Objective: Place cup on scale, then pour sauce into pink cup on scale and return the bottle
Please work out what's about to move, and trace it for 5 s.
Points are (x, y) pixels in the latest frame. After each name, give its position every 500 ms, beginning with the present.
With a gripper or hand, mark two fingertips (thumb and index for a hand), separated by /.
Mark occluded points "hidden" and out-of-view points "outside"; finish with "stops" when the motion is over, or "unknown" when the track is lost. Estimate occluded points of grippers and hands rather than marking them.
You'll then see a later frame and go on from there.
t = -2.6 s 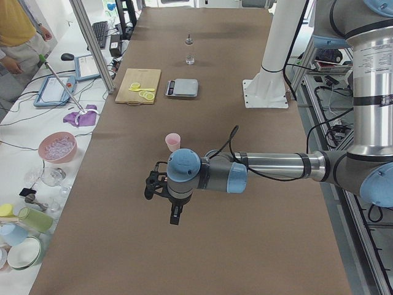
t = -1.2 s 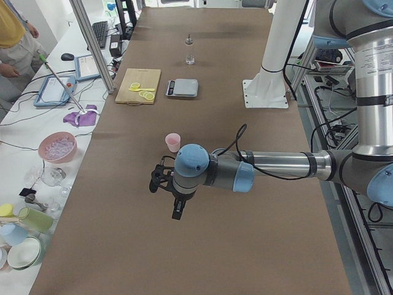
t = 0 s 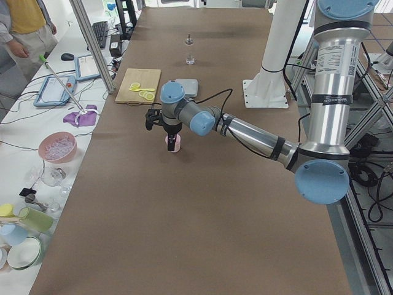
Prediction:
pink plastic cup: (173, 143) (173, 143) (173, 143) (173, 143) (175, 112) (177, 89) (180, 83) (182, 79) stops
reacher tool with green handle: (66, 89) (66, 89) (66, 89) (66, 89) (66, 89) (66, 89) (66, 89) (64, 88) (43, 79) (23, 70) (17, 99)
hand on the left: (28, 52)/(27, 57) (28, 53)/(28, 58) (21, 62)/(21, 67) (13, 72)/(13, 76) (22, 66)/(24, 72) (28, 61)/(32, 69) (28, 59)/(34, 67) (27, 56)/(34, 64) (18, 47)/(22, 54) (9, 38)/(9, 45) (11, 54)/(9, 60)
hand on the right: (52, 32)/(54, 34) outside outside (40, 41)/(44, 44) (41, 39)/(45, 42) (41, 40)/(45, 42) (38, 43)/(42, 46) (37, 45)/(41, 48) (46, 41)/(50, 43) (55, 36)/(58, 39) (54, 34)/(57, 37)
robot's left gripper: (172, 150)/(174, 134) (168, 146)/(170, 133) (172, 150)/(174, 140) (173, 148)/(174, 145) (172, 117)/(172, 117) (180, 87)/(180, 86) (183, 79)/(183, 79) (185, 81)/(185, 81) (185, 84)/(185, 81) (184, 83)/(184, 72) (186, 86)/(186, 73)
robot's right gripper: (204, 5)/(202, 2) (204, 5)/(201, 1) (204, 5)/(201, 1) (204, 5)/(201, 1) (203, 4)/(201, 1) (202, 5)/(199, 1) (202, 5)/(199, 1) (202, 5)/(198, 2) (202, 7)/(198, 3) (201, 11)/(195, 7) (202, 19)/(194, 16)

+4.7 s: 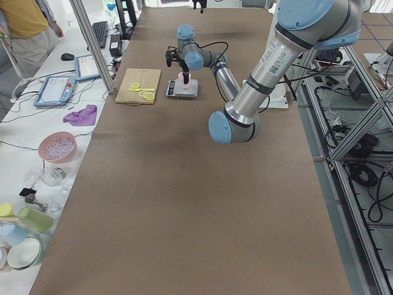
reacher tool with green handle: (15, 66) (18, 118) (20, 152) (20, 153) (20, 153) (20, 154) (19, 154) (23, 150) (25, 144) (40, 115) (56, 86)
hand on the left: (6, 35)/(5, 41) (14, 64)/(11, 72) (19, 84)/(14, 92) (19, 85)/(14, 93) (18, 87)/(13, 93) (18, 88)/(13, 94) (19, 87)/(14, 94) (19, 84)/(13, 90) (18, 78)/(12, 83) (23, 61)/(20, 67) (29, 44)/(28, 52)
hand on the right: (58, 34)/(61, 37) (52, 34)/(55, 37) (49, 34)/(51, 37) (50, 35)/(52, 37) (50, 35)/(53, 38) (51, 35)/(54, 38) (51, 35)/(54, 38) (51, 36)/(53, 39) (50, 36)/(53, 39) (53, 34)/(56, 37) (55, 31)/(58, 35)
robot's left gripper: (186, 84)/(185, 72) (185, 89)/(186, 77) (180, 98)/(182, 85) (177, 106)/(179, 93) (175, 110)/(178, 97) (175, 111)/(178, 97) (176, 109)/(178, 96) stops
robot's right gripper: (201, 14)/(194, 10) (203, 23)/(194, 20) (199, 35)/(189, 31) (197, 40)/(187, 37) (197, 45)/(188, 42) (194, 46)/(186, 43) (193, 50)/(185, 47) (195, 52)/(186, 49) (193, 54)/(184, 50) (191, 55)/(182, 52) (190, 57)/(182, 54)

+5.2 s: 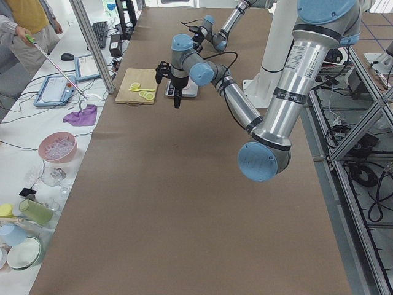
clear glass sauce bottle: hidden hidden hidden (185, 44) (184, 46) (183, 50) (182, 55) stops
reacher tool with green handle: (63, 72) (66, 76) (70, 79) stops
hand on the left: (31, 36)/(31, 44) (38, 42)/(39, 52) (45, 48)/(47, 58) (47, 49)/(50, 59) (49, 49)/(51, 60) (49, 49)/(51, 59) (48, 49)/(50, 58) stops
robot's left gripper: (177, 108)/(179, 95) (176, 108)/(178, 95) (175, 108)/(177, 95) (170, 112)/(174, 99) (163, 125)/(169, 112) (156, 136)/(161, 122) (154, 145)/(159, 130) (154, 147)/(159, 133) stops
robot's right gripper: (190, 57)/(183, 55) (189, 57)/(183, 54) (185, 56)/(178, 53) (182, 53)/(176, 49) (183, 53)/(177, 48) (183, 60)/(177, 55) (184, 65)/(176, 60) (185, 63)/(177, 58) (187, 62)/(178, 57) (187, 60)/(179, 55) (187, 58)/(179, 53)

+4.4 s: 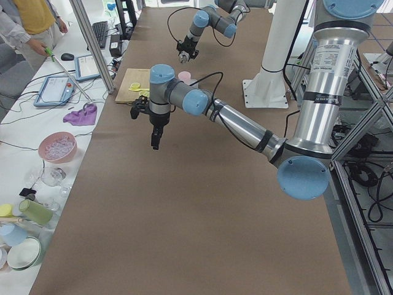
clear glass sauce bottle: (184, 57) (185, 56) (185, 56) (184, 56) (184, 56) (184, 57) (184, 56) (184, 54) (185, 46) (187, 39) (189, 34)
robot's left gripper: (156, 149)/(160, 134) (156, 149)/(161, 134) (156, 149)/(161, 134) (156, 149)/(161, 134) (156, 148)/(161, 134) (156, 148)/(161, 133) (156, 145)/(161, 131) (156, 142)/(161, 128) (156, 137)/(161, 123) (155, 130)/(161, 116) (154, 122)/(161, 109)
robot's right gripper: (187, 60)/(179, 56) (187, 58)/(179, 54) (188, 56)/(179, 52) (187, 56)/(179, 52) (186, 55)/(178, 51) (186, 58)/(178, 53) (186, 62)/(178, 57) (186, 61)/(178, 56) (186, 53)/(179, 48) (189, 44)/(184, 40) (188, 39)/(183, 36)

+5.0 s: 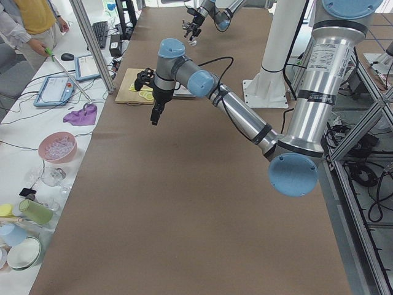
robot's right gripper: (188, 39)/(183, 36) (187, 35)/(182, 32) (186, 36)/(182, 33) (186, 37)/(181, 34) (186, 38)/(182, 35) (187, 39)/(182, 36) (188, 39)/(183, 36) (192, 36)/(186, 33) (201, 31)/(195, 28) (206, 24)/(201, 21) (195, 14)/(193, 12)

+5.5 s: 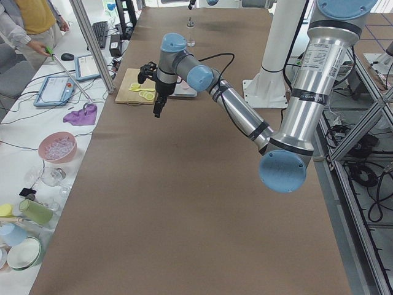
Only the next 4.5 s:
reacher tool with green handle: (71, 80) (67, 88) (66, 91) stops
hand on the left: (47, 48)/(50, 56) (48, 48)/(50, 57) (46, 52)/(45, 61) (44, 55)/(42, 65) (42, 54)/(41, 62) (41, 54)/(41, 60) stops
robot's left gripper: (157, 119)/(164, 105) (158, 123)/(165, 109) (159, 124)/(165, 111) (163, 126)/(169, 112) (170, 137)/(175, 121) (154, 179)/(163, 162) (169, 209)/(174, 188) (174, 207)/(179, 185) stops
robot's right gripper: (183, 7)/(183, 6) (174, 6)/(175, 3) (173, 6)/(173, 1) (180, 0)/outside outside (194, 0)/outside outside outside (200, 4)/outside (198, 4)/outside

